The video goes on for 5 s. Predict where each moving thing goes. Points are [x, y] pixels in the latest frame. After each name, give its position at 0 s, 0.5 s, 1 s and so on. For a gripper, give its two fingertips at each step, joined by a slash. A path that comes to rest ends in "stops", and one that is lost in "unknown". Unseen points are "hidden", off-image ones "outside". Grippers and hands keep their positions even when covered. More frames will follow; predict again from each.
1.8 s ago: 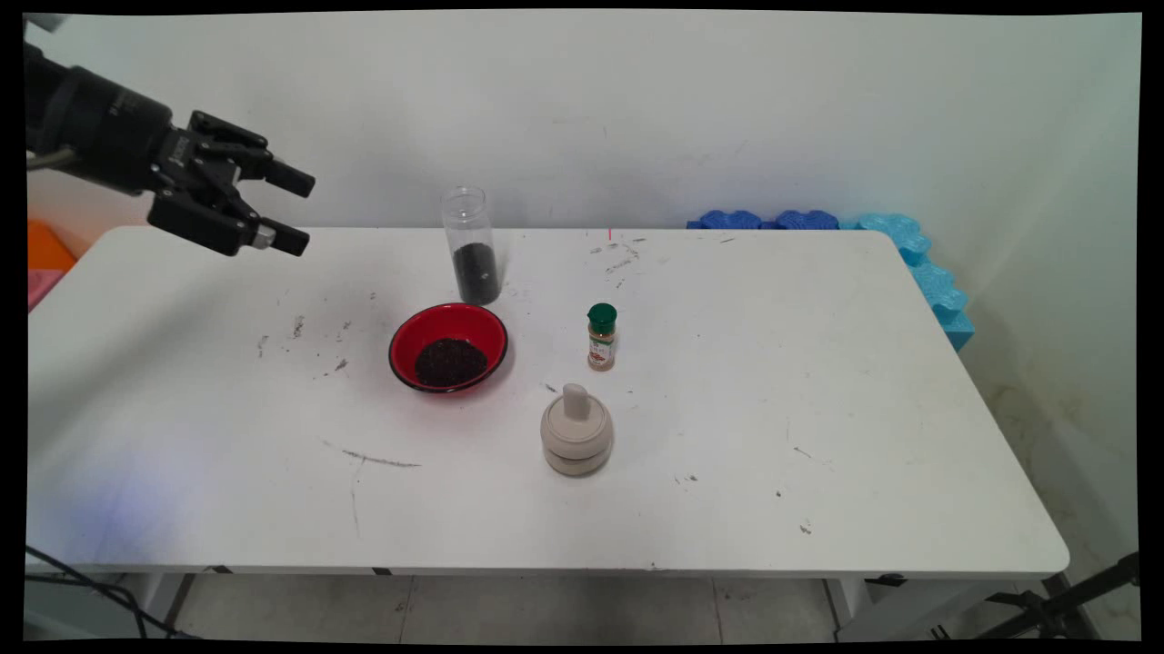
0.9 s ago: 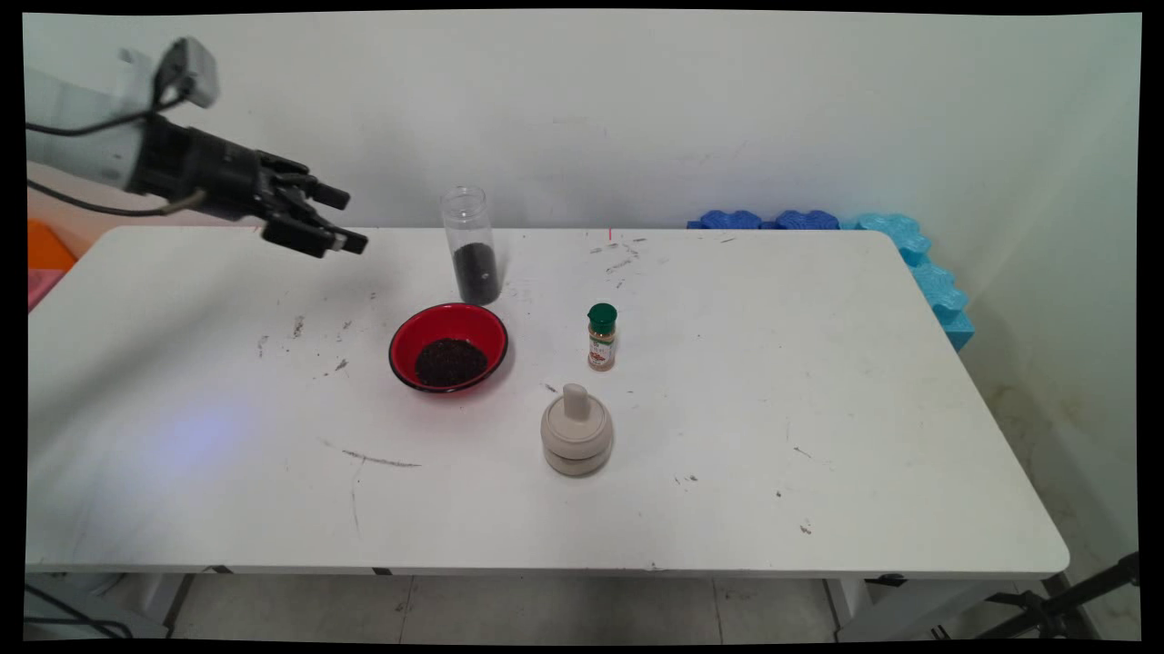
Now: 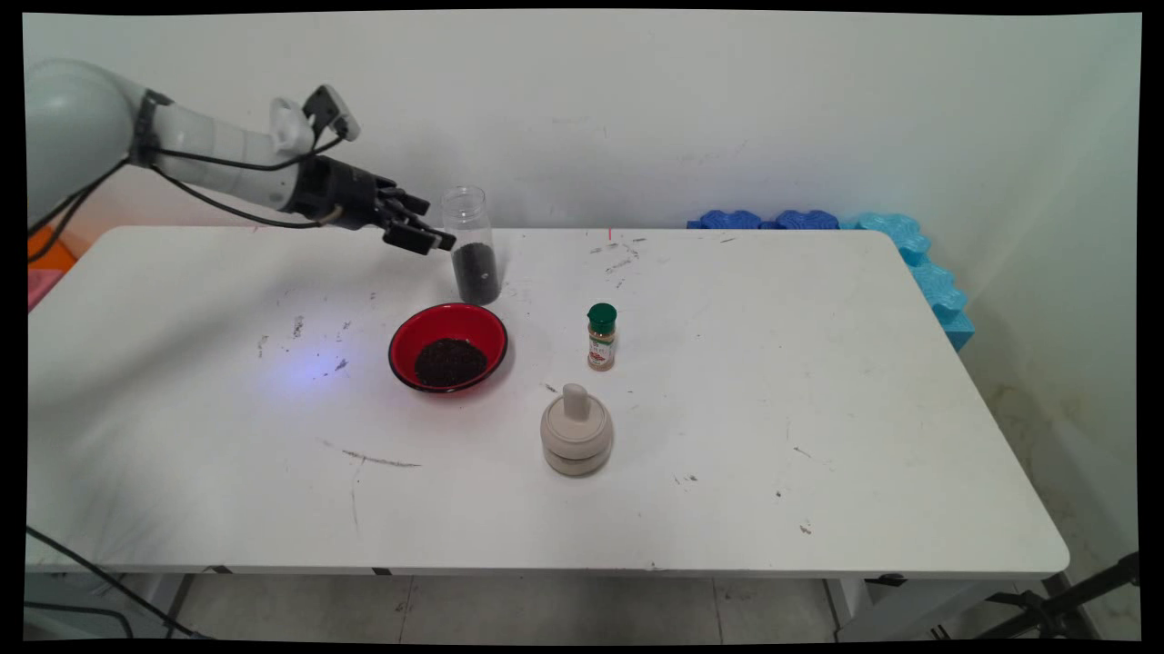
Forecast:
clear plastic bottle with black grains: [471, 245] [471, 245] [469, 242] [466, 227] [464, 213] [443, 175] [413, 165] [408, 209] [406, 262] [412, 292] [424, 304]
black two-finger gripper: [453, 243]/[427, 207] [472, 245]/[448, 211] [480, 243]/[458, 214] [477, 228]/[457, 199] [475, 213]/[457, 184] [451, 177]/[436, 143] [417, 166]/[408, 130] [411, 211]/[405, 173] [408, 264]/[405, 224] [415, 292]/[413, 255] [426, 301]/[425, 266]

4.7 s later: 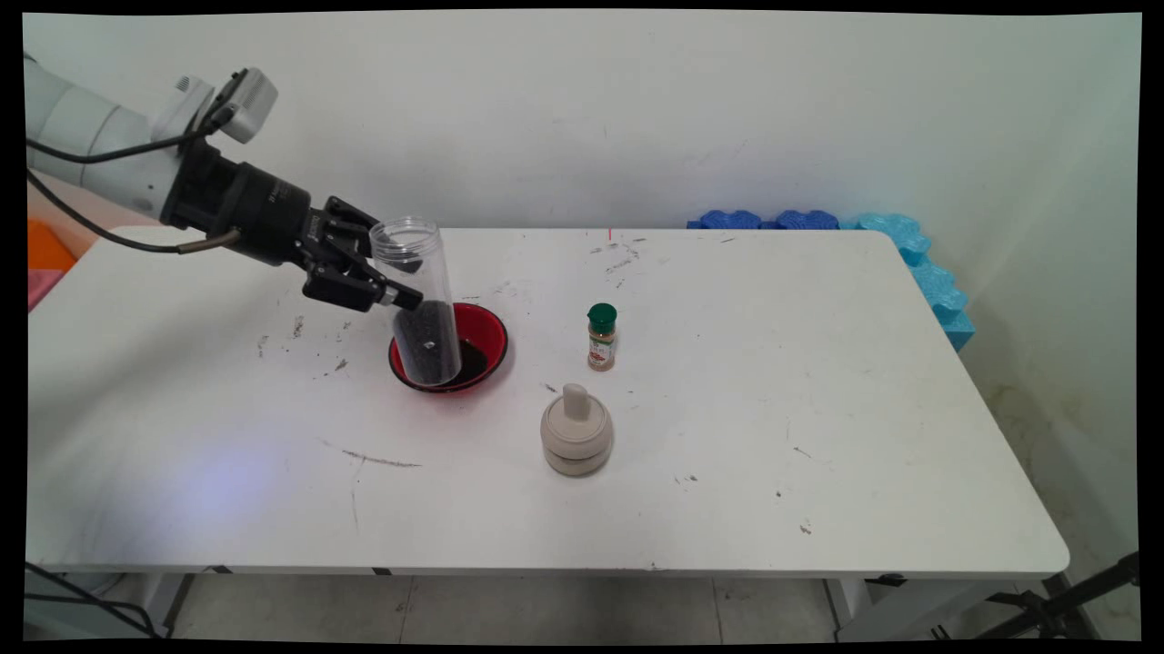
clear plastic bottle with black grains: [416, 302] [429, 306] [422, 320] [422, 317] [422, 312] [424, 320] [423, 324] [429, 324] [434, 325] [445, 318] [457, 309]
black two-finger gripper: [420, 302]/[418, 265] [431, 300]/[429, 268] [426, 307]/[424, 283] [424, 297]/[419, 292] [424, 284]/[412, 297] [425, 285]/[407, 306] [425, 286]/[400, 316] [429, 284]/[398, 322] [432, 282]/[397, 328] [440, 277]/[409, 328] [449, 271]/[424, 327]

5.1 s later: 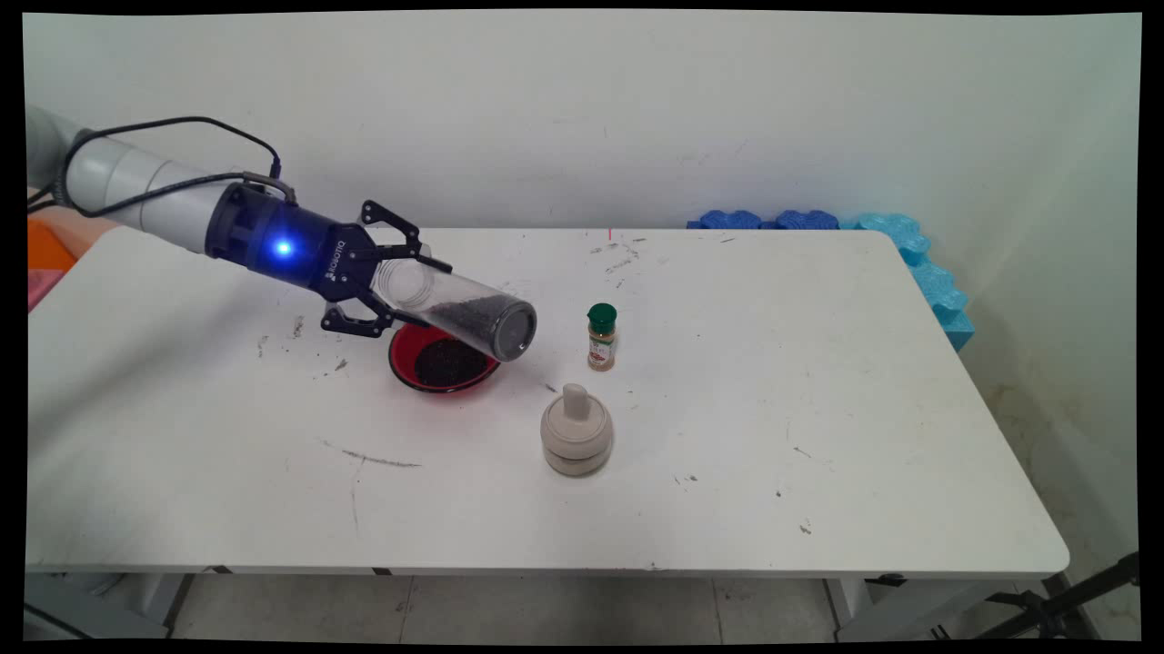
clear plastic bottle with black grains: [458, 307] [463, 301] [467, 295] [471, 288] [475, 281] [478, 274] stops
black two-finger gripper: [451, 269]/[426, 325] [454, 265]/[432, 322] [457, 261]/[439, 319] [458, 258]/[444, 318] [460, 254]/[448, 314] [462, 251]/[453, 310] stops

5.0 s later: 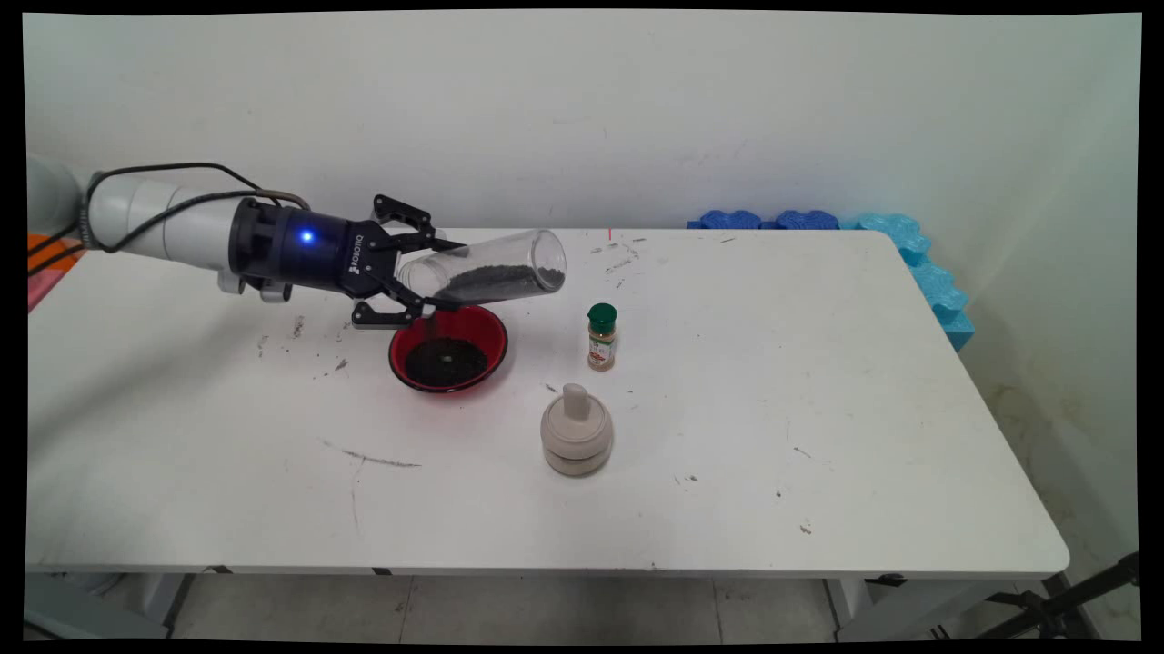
clear plastic bottle with black grains: [486, 269] [487, 269] [487, 270] [482, 278] [478, 285] [477, 290] [475, 295] [475, 293] [476, 285] [478, 280] [478, 275]
black two-finger gripper: [467, 245]/[460, 305] [469, 244]/[462, 305] [471, 243]/[462, 302] [469, 247]/[456, 304] [467, 250]/[452, 306] [467, 252]/[449, 307] [466, 255]/[444, 304] [467, 250]/[444, 295] [470, 245]/[448, 283] [474, 243]/[454, 272] [477, 246]/[462, 262]

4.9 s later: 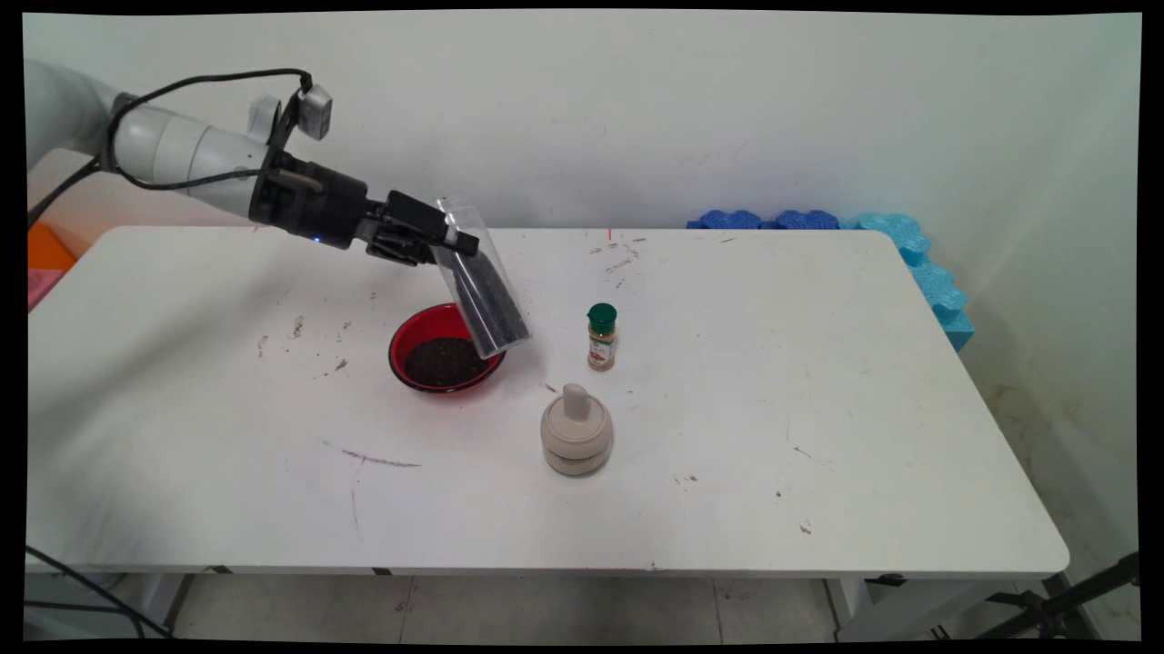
clear plastic bottle with black grains: [478, 276] [478, 272] [480, 264] [484, 260] [484, 250] [477, 243] [470, 237] [468, 228] [467, 203] [469, 212] [471, 227]
black two-finger gripper: [477, 245]/[460, 265] [478, 247]/[468, 253] [482, 242]/[477, 238] [484, 248]/[478, 229] [485, 247]/[482, 218] [480, 243]/[476, 211] [474, 239]/[470, 204] [471, 230]/[468, 195] [474, 203]/[466, 174] [477, 212]/[468, 183] [480, 224]/[469, 196]

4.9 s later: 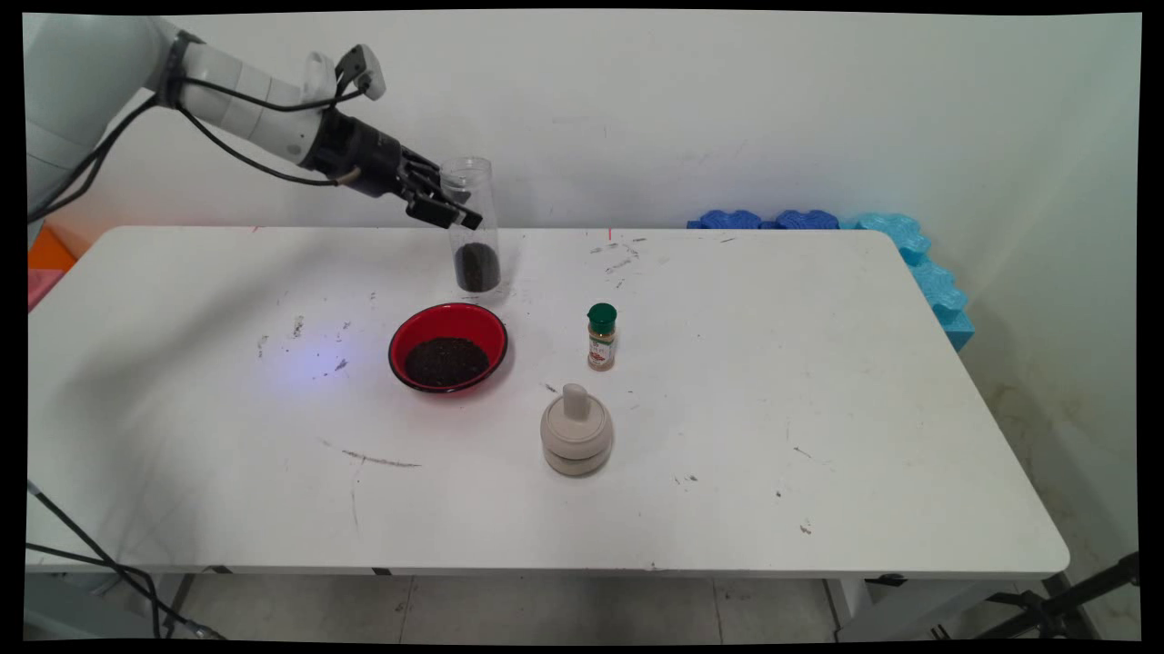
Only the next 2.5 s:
clear plastic bottle with black grains: [471, 225] [471, 239] [471, 244] [471, 249] stops
black two-finger gripper: [480, 222]/[469, 194] [478, 237]/[469, 208] [479, 242]/[469, 213] [480, 247]/[469, 218] stops

